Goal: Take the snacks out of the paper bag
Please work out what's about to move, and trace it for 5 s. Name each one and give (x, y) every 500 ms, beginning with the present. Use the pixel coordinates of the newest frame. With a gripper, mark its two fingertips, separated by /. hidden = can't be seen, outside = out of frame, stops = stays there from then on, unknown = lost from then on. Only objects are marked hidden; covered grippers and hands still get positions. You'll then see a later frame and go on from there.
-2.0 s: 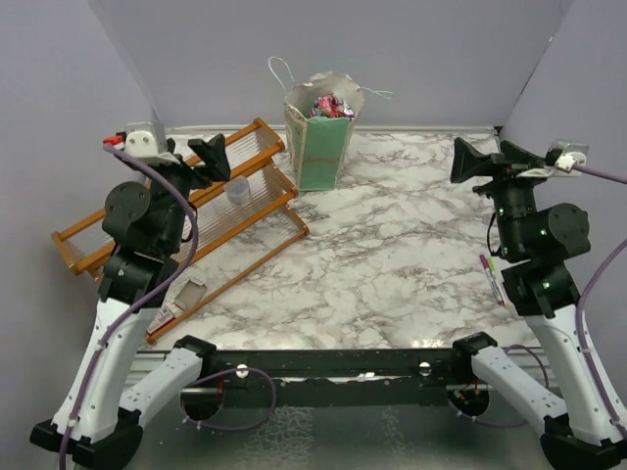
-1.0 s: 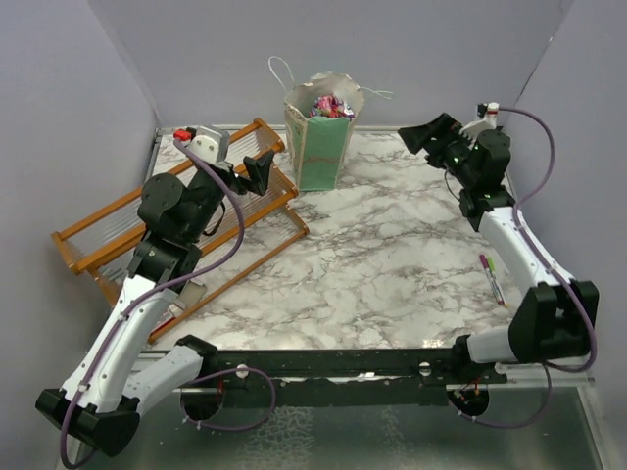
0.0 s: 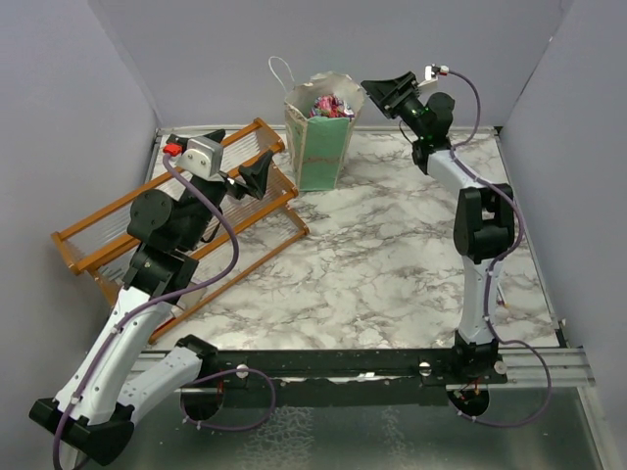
green paper bag: (321, 131) (321, 131) (336, 138) (363, 151) (376, 168) (387, 214) (391, 220) (391, 220) (391, 220) (379, 222) (332, 251)
purple candy packet: (331, 109) (331, 109) (348, 121) (379, 141) (389, 163) (399, 208) (407, 213) (407, 213) (407, 213) (389, 211) (338, 236)
yellow-green snack packet: hidden hidden hidden hidden (363, 151) (370, 196) (372, 201) (372, 201) (372, 201) (352, 214) (302, 242)
teal snack packet: hidden hidden hidden hidden (370, 159) (378, 204) (382, 209) (382, 209) (382, 209) (365, 212) (310, 238)
robot's left gripper: (228, 128)/(271, 149) (230, 129)/(273, 149) (232, 130)/(274, 150) (233, 130)/(276, 149) (246, 136)/(286, 153) (301, 145)/(328, 158) (332, 146)/(360, 149) (369, 143)/(384, 144) (381, 138)/(381, 138) (351, 162)/(351, 162) (299, 192)/(299, 192)
robot's right gripper: (362, 84)/(367, 93) (360, 84)/(361, 86) (377, 107)/(377, 108) (408, 134)/(409, 135) (392, 168)/(392, 169) (416, 202)/(416, 202) (430, 205)/(430, 204) (432, 204)/(433, 204) (433, 203)/(434, 203) (419, 202)/(421, 202) (386, 209)/(387, 208)

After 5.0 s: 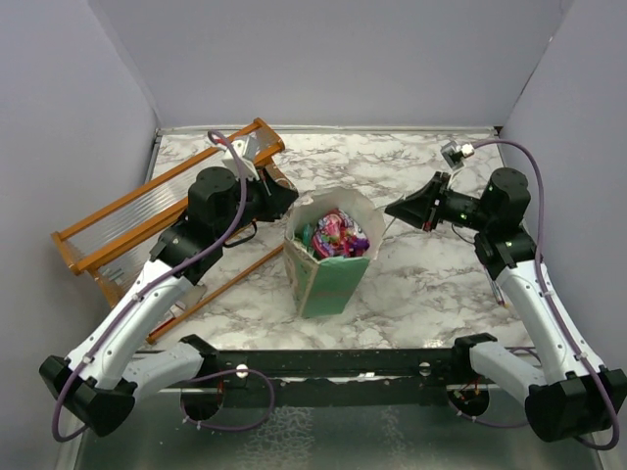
green paper bag: (332, 251) (324, 253) (324, 253) (324, 253) (324, 253) (328, 251) (317, 256) (318, 259) stops
purple candy packet: (338, 236) (333, 237) (333, 237) (333, 237) (333, 237) (338, 236) (328, 247) (329, 254) stops
robot's left gripper: (298, 192)/(298, 192) (278, 200)/(302, 199) (274, 214)/(296, 213) (299, 216)/(312, 218) (300, 205)/(306, 206) (292, 182)/(292, 182) (288, 176)/(288, 176) (310, 186)/(310, 186) (312, 189)/(312, 189) stops
robot's right gripper: (386, 209)/(387, 208) (382, 212)/(382, 210) (382, 212)/(382, 211) (382, 212)/(383, 211) (384, 213)/(384, 211) (384, 212)/(384, 211) (369, 230)/(369, 228) (387, 243)/(397, 240) (389, 225)/(411, 196) (341, 260)/(351, 223) (328, 257)/(347, 225)

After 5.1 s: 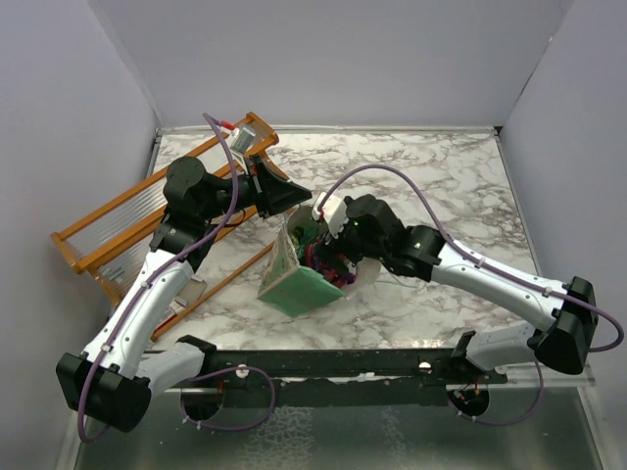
purple candy packet: (330, 258) (330, 258) (348, 243) (374, 220) (405, 177) (403, 157) (415, 161) (424, 162) stops
robot's right gripper: (326, 257)/(345, 226) (330, 247)/(333, 241) (336, 238)/(339, 233) (378, 216)/(382, 212) (422, 172)/(427, 172) (416, 134)/(419, 134) (426, 150)/(428, 150) (410, 147)/(434, 150) (380, 173)/(398, 173) (354, 220)/(363, 203) (323, 260)/(327, 252)

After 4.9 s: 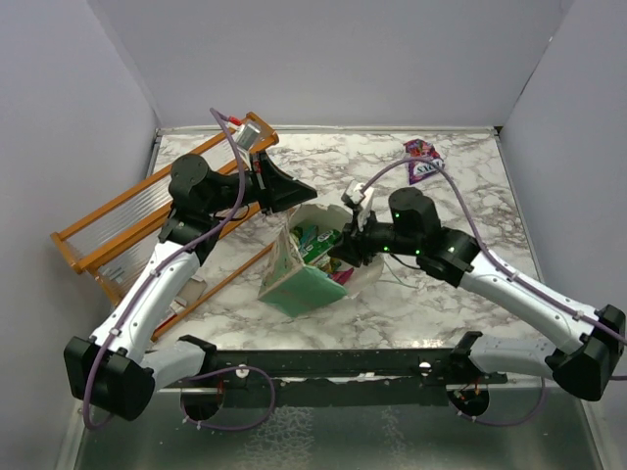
green paper bag: (319, 260) (314, 263) (310, 270) (308, 276) (308, 277) (308, 275) (309, 276) (315, 285) stops
yellow-green snack packet: (321, 250) (315, 253) (311, 259) (311, 261) (312, 262) (311, 264) (310, 268) (335, 252) (383, 225) (419, 198) (394, 206)
yellow-green snack packet: (297, 241) (299, 237) (302, 239) (308, 243) (309, 245) (306, 248) (301, 257) (312, 268) stops
teal snack packet: (310, 241) (306, 251) (305, 262) (316, 264) (318, 264) (316, 267) (313, 278) (324, 288) stops
pink snack packet: (339, 277) (323, 286) (314, 296) (316, 306) (316, 308) (315, 304) (314, 304) (317, 311) stops
robot's left gripper: (316, 190)/(316, 190) (329, 183)/(329, 183) (323, 203)/(323, 203) (324, 211)/(324, 211) (328, 216)/(328, 216) (327, 215)/(327, 215) (325, 210)/(325, 210) (322, 205)/(322, 205) stops
robot's right gripper: (329, 251)/(333, 243) (297, 280)/(300, 271) (307, 279)/(314, 263) (308, 289)/(312, 266) (300, 277)/(306, 257) (304, 266)/(304, 264) (307, 258)/(308, 256) (346, 238)/(347, 236) (414, 197)/(416, 196) (438, 191)/(440, 191) (409, 203)/(411, 204)

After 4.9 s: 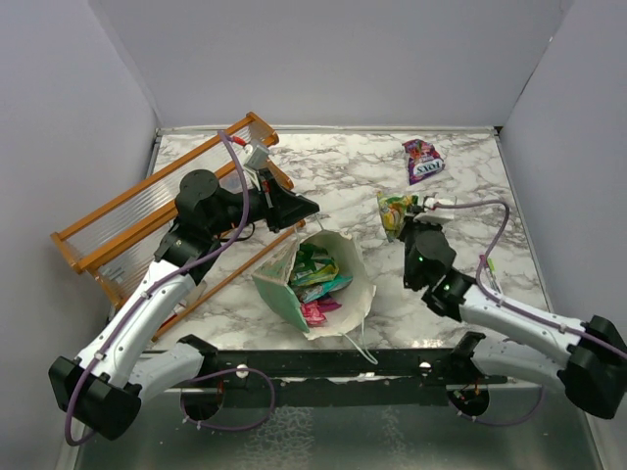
yellow-green snack packet: (397, 213) (385, 176) (388, 166) stops
robot's right gripper: (411, 204)/(412, 204) (401, 173)/(402, 174) (408, 158)/(409, 161) (414, 176)/(425, 199) (387, 206)/(408, 214) (358, 238)/(375, 208) (330, 303)/(330, 259) (321, 303)/(317, 268) (315, 291)/(312, 270) (310, 288)/(307, 272) (310, 276)/(309, 271)

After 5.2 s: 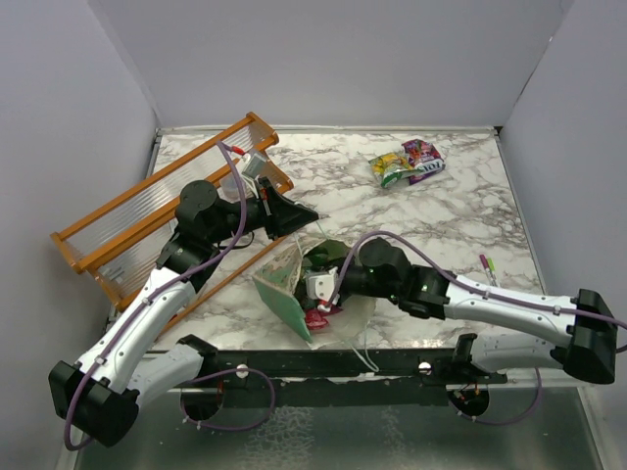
yellow-green snack packet: (321, 264) (330, 266) (392, 234) (384, 185) (384, 189) (387, 181) (390, 173) stops
robot's left gripper: (318, 213)/(318, 213) (316, 214)/(316, 214) (315, 212)/(315, 212) (314, 214)/(314, 214) (313, 215)/(313, 215) (313, 214)/(313, 214) (313, 215)/(313, 215) (313, 215)/(313, 215) (313, 215)/(313, 215) (313, 215)/(313, 215) (315, 226)/(315, 226)
robot's right gripper: (312, 273)/(311, 268) (341, 271)/(341, 266) (410, 236)/(414, 231) (386, 188)/(391, 186) (390, 185)/(394, 185) (400, 144)/(402, 146) (401, 162)/(403, 163) (407, 169)/(410, 174) (407, 167)/(422, 186) (397, 180)/(422, 178) (358, 261)/(366, 216)

